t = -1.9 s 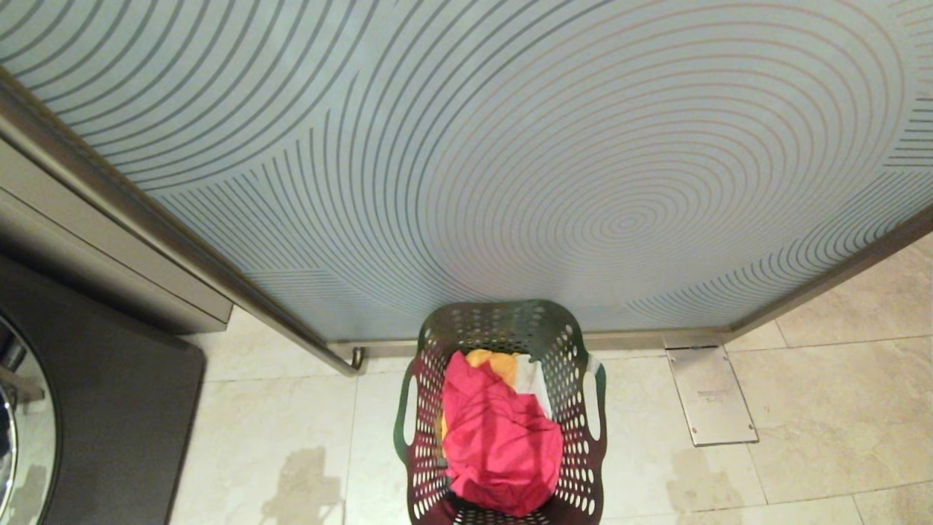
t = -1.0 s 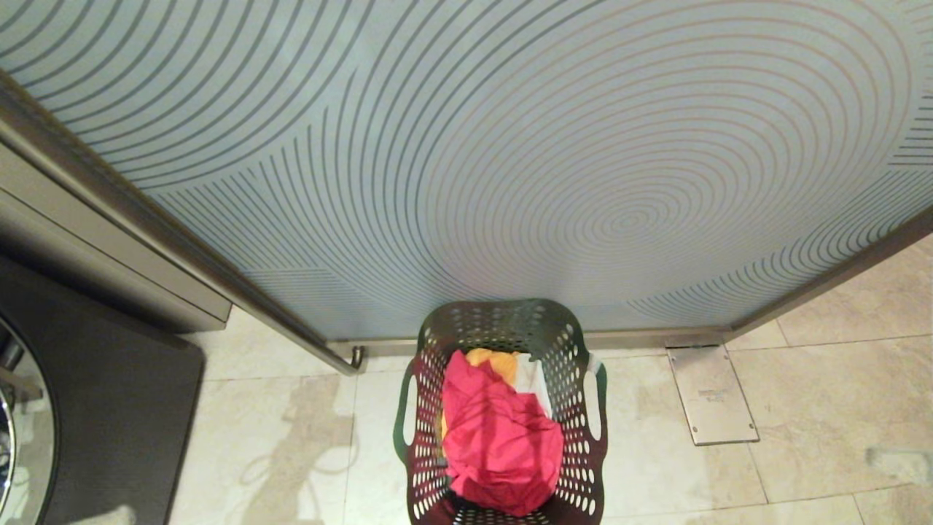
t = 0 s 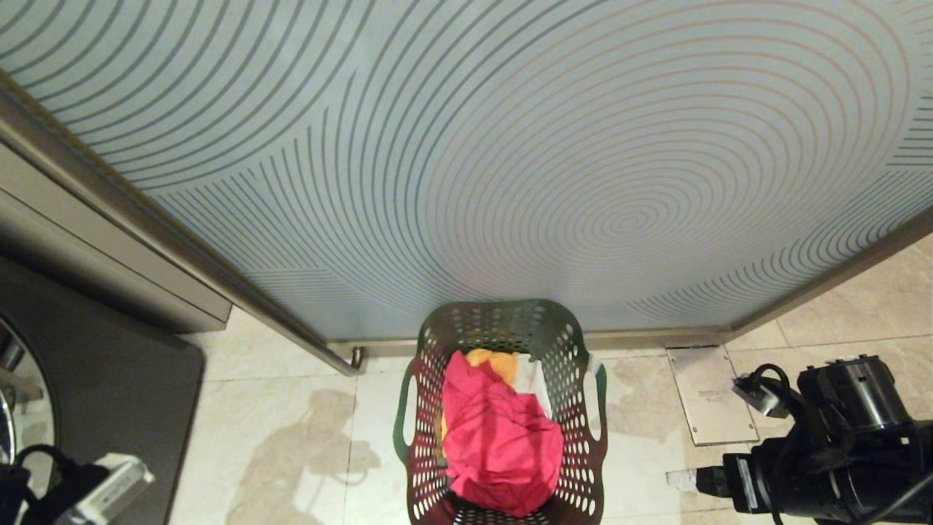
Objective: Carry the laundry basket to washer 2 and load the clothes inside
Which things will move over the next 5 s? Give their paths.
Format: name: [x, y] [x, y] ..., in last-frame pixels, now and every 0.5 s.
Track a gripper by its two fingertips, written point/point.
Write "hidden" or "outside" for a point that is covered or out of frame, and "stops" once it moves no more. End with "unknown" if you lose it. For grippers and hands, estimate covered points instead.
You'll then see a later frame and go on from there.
green laundry basket with clothes: [503, 417] [503, 417] [503, 417] [503, 413] [505, 406] [507, 398] stops
robot's left gripper: outside outside [234, 511]/[306, 510] [243, 515]/[316, 517] [246, 508]/[320, 508] [255, 505]/[328, 506] [263, 487]/[335, 493] [321, 467]/[392, 472] [367, 451]/[440, 461] [396, 417]/[467, 428] [411, 412]/[480, 417]
robot's right gripper: [674, 476]/[722, 479] [659, 478]/[714, 481] [662, 472]/[722, 474] [661, 457]/[722, 459] [652, 429]/[712, 429] [644, 402]/[703, 401] [637, 386]/[696, 384] [602, 373]/[658, 370] [578, 360]/[634, 364] [563, 368]/[619, 371] [548, 351]/[603, 362]

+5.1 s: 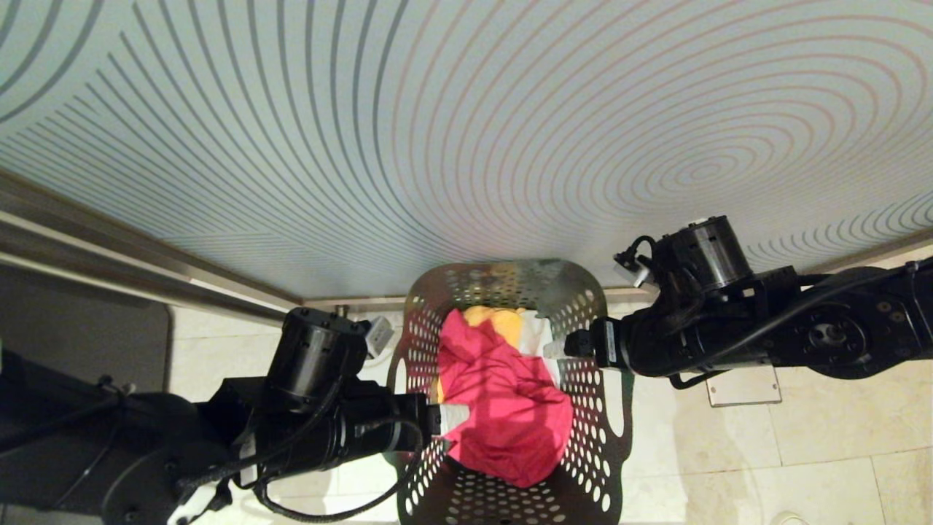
green laundry basket with clothes: [507, 398] [507, 398] [507, 398] [508, 400] [509, 402] [509, 401] [510, 404] [517, 412] [513, 420] [509, 423] [498, 426]
robot's left gripper: [411, 412]/[480, 416] [416, 415]/[484, 417] [427, 409]/[492, 407] [426, 404]/[490, 402] [416, 398]/[482, 403] [431, 397]/[472, 400] [443, 403]/[464, 405] [436, 409]/[447, 410] [406, 404]/[417, 406] [310, 449]/[322, 452] [272, 446]/[285, 449]
robot's right gripper: [545, 347]/[600, 359] [528, 350]/[580, 362] [523, 371]/[576, 380] [530, 383]/[587, 391] [539, 399]/[599, 407] [552, 406]/[599, 411] [567, 408]/[587, 410] [593, 431]/[603, 431] [627, 456]/[638, 454] [688, 495]/[700, 491] [697, 498]/[710, 493]

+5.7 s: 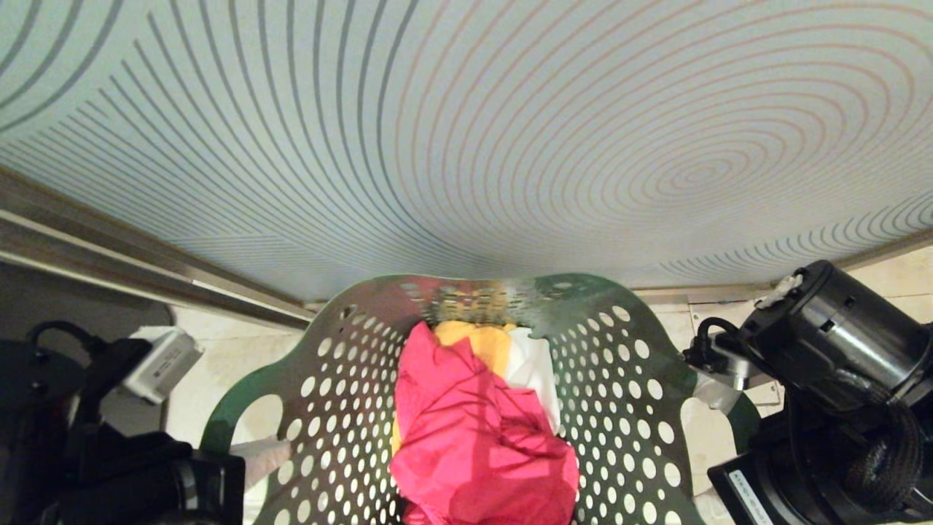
green laundry basket with clothes: [483, 430] [477, 427] [463, 417] [455, 422] [451, 428] [451, 434] [452, 440] [455, 449] [455, 467] stops
robot's left gripper: [273, 444]/[286, 447] [280, 448]/[293, 451] [301, 467]/[314, 472] [313, 471]/[326, 476] [311, 475]/[324, 481] [309, 476]/[322, 482] [308, 479]/[321, 485] [307, 482]/[320, 488] [307, 484]/[320, 490] stops
robot's right gripper: [704, 507]/[717, 501] [687, 491]/[700, 486] [615, 428]/[627, 425] [591, 431]/[603, 428] [586, 446]/[598, 442] [591, 457]/[602, 453] [599, 466]/[611, 462] [612, 473]/[621, 469] stops

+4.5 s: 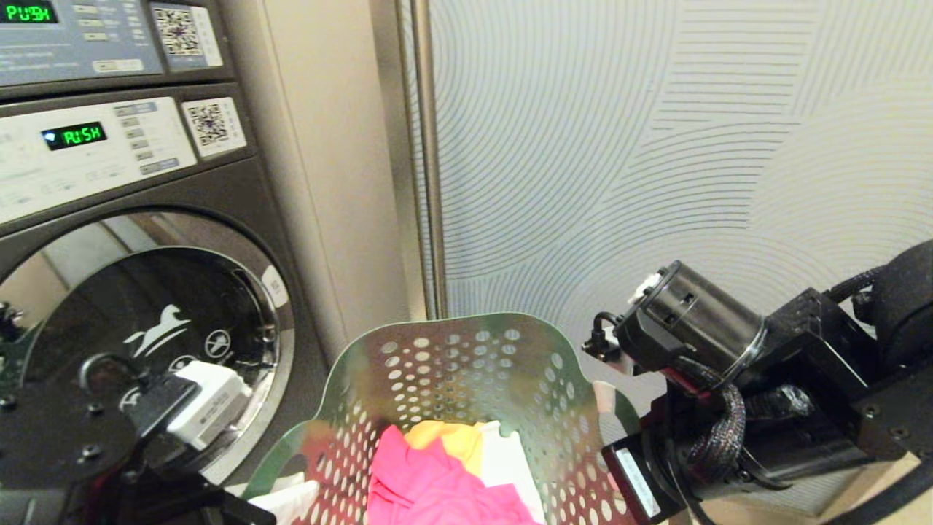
green laundry basket with clothes: [453, 468] [452, 470] [451, 472] [450, 472] [450, 473] [451, 473] [453, 472] [453, 474] [490, 470] [561, 456] [614, 446]
robot's left gripper: [307, 484]/[320, 490] [301, 488]/[314, 494] [296, 496]/[309, 502] [298, 495]/[310, 501] [298, 494]/[311, 500] [297, 494]/[310, 500] [296, 494]/[309, 500] [298, 490]/[310, 496] [349, 449]/[362, 454] [453, 387]/[459, 389] [521, 372]/[528, 374]
robot's right gripper: [611, 475]/[618, 472] [610, 477]/[618, 473] [611, 478]/[618, 475] [611, 480]/[619, 476] [613, 482]/[620, 478] [617, 485]/[624, 481] [619, 485]/[627, 482] [622, 483]/[630, 480] [655, 473]/[663, 471] [691, 448]/[698, 448] [725, 434]/[734, 434]

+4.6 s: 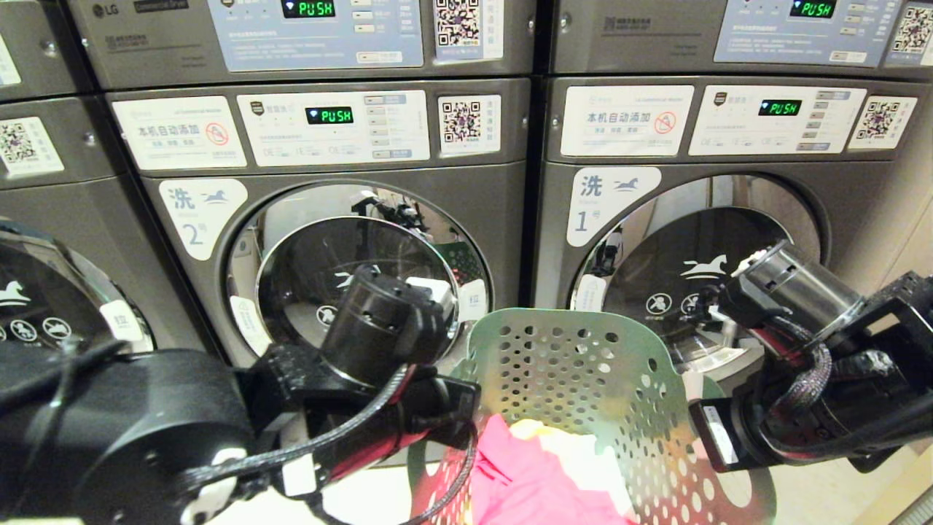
green laundry basket with clothes: [577, 452] [624, 444] [632, 438] [639, 433] [641, 427] [638, 423] stops
robot's left gripper: [470, 383]/[476, 385] [533, 369]/[539, 371] [576, 386]/[582, 388] [582, 392]/[589, 394] [595, 385]/[601, 387] [597, 393]/[603, 395] stops
robot's right gripper: [697, 444]/[705, 444] [731, 430]/[740, 430] [748, 423]/[757, 424] [734, 415]/[742, 416] [723, 410]/[730, 411] [718, 417]/[725, 418] [717, 422]/[724, 423] stops

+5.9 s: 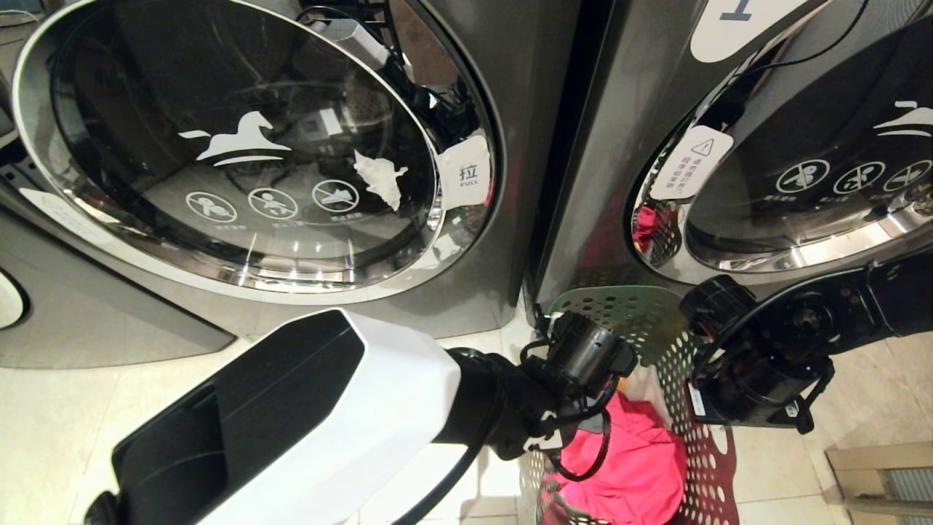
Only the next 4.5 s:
robot's left gripper: [580, 396]/[602, 402] [549, 384]/[603, 400] [520, 355]/[588, 367] [499, 316]/[581, 323] [433, 305]/[521, 304] [344, 308]/[393, 301] [124, 352]/[128, 351] [41, 517]/[46, 516] outside outside
robot's right gripper: [712, 423]/[719, 424] [717, 425]/[724, 426] [722, 409]/[728, 410] [710, 404]/[756, 405] [749, 430]/[830, 434] [805, 417]/[887, 428] [914, 471]/[918, 471] outside outside outside

